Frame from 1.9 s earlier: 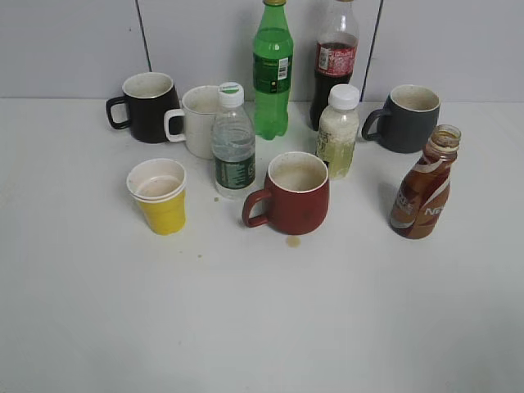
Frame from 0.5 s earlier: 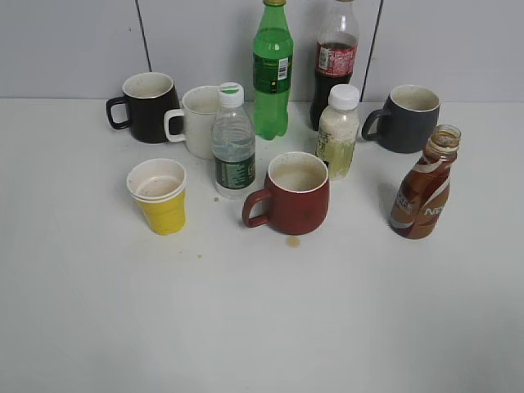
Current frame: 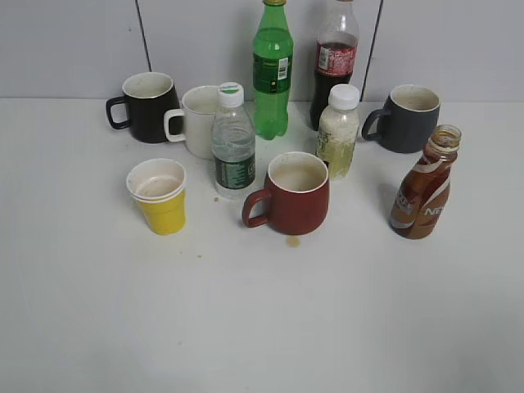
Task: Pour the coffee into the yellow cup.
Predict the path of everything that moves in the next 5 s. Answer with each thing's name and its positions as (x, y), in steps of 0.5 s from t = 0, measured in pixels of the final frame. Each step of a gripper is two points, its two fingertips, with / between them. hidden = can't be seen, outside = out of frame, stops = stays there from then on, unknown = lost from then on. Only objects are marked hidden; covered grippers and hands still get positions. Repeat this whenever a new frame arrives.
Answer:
yellow paper cup: (159, 196) (159, 196) (159, 196) (159, 196) (159, 196) (159, 196) (159, 196) (158, 194) (157, 186) (157, 182) (159, 181)
robot's left gripper: outside outside outside outside/(14, 76) (61, 161)/(85, 165) (97, 215)/(132, 231) (131, 202)/(165, 223) (153, 198)/(184, 219) (159, 173)/(189, 194) (163, 171)/(191, 188) (170, 175)/(197, 192)
robot's right gripper: outside outside outside outside (466, 62)/(521, 53) (460, 158)/(514, 146) (459, 159)/(513, 148) (428, 195)/(476, 185) (408, 214)/(452, 204) stops

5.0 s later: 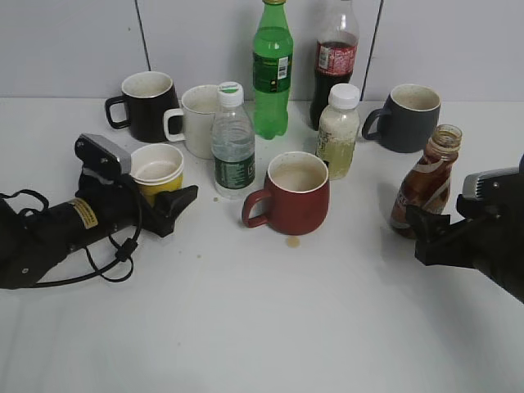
yellow paper cup: (159, 181) (161, 180) (160, 173) (158, 162) (167, 161) (185, 168) (227, 197) (251, 211) (260, 218) (264, 223) (264, 223)
brown coffee bottle: (424, 185) (424, 185) (425, 184) (426, 181) (423, 177) (409, 143) (351, 129) (322, 132) (314, 132) (310, 132) (309, 133)
robot's left gripper: (170, 174)/(197, 191) (175, 177)/(193, 189) (170, 169)/(188, 181) (172, 156)/(190, 171) (187, 157)/(203, 176) (210, 169)/(225, 187) (253, 197)/(265, 219) (281, 218)/(292, 244) (289, 214)/(299, 241) (293, 228)/(300, 258) (293, 228)/(300, 259)
robot's right gripper: (410, 213)/(454, 204) (413, 212)/(457, 204) (403, 195)/(447, 187) (391, 198)/(432, 192) (390, 187)/(424, 182) (363, 167)/(395, 152) (312, 155)/(341, 124) (294, 151)/(310, 109) (295, 141)/(303, 96) (298, 138)/(303, 93) (299, 135)/(301, 91)

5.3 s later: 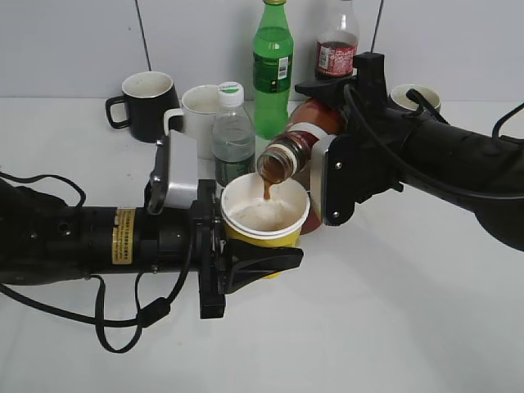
yellow paper cup: (264, 223) (265, 228) (265, 231) (265, 231) (265, 226) (228, 196) (185, 162) (158, 147) (162, 162) (167, 174) (167, 175)
brown coffee bottle: (308, 133) (308, 131) (308, 130) (308, 127) (310, 124) (356, 108) (408, 91) (436, 95) (420, 135) (417, 144) (414, 153)
robot's left gripper: (293, 228)/(300, 259) (294, 235)/(300, 266) (294, 235)/(300, 267) (294, 235)/(300, 267) (294, 232)/(300, 263) (289, 215)/(298, 242) (219, 157)/(231, 176) (177, 150)/(193, 163) (177, 163)/(194, 174) (181, 176)/(202, 189) (174, 182)/(200, 198)
robot's right gripper: (301, 131)/(301, 87) (302, 126)/(302, 82) (303, 126)/(302, 82) (302, 121)/(302, 77) (304, 120)/(306, 76) (301, 119)/(314, 73) (345, 87)/(384, 70) (393, 128)/(431, 121) (380, 159)/(416, 151) (381, 157)/(416, 149) (382, 163)/(418, 156)

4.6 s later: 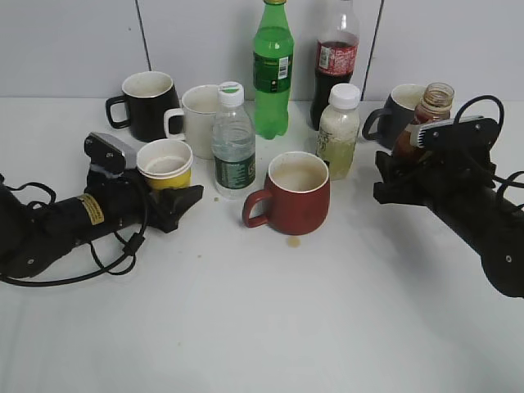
brown coffee bottle: (417, 144) (413, 157) (412, 166) stops
robot's left gripper: (179, 177)/(203, 192) (169, 183)/(196, 198) (156, 195)/(185, 208) (134, 203)/(166, 217) (66, 169)/(108, 183) outside outside stops
robot's right gripper: (381, 157)/(416, 149) (379, 170)/(414, 163) (373, 174)/(416, 167) (387, 187)/(432, 180) (408, 225)/(454, 219) (467, 233)/(520, 222) outside outside stops

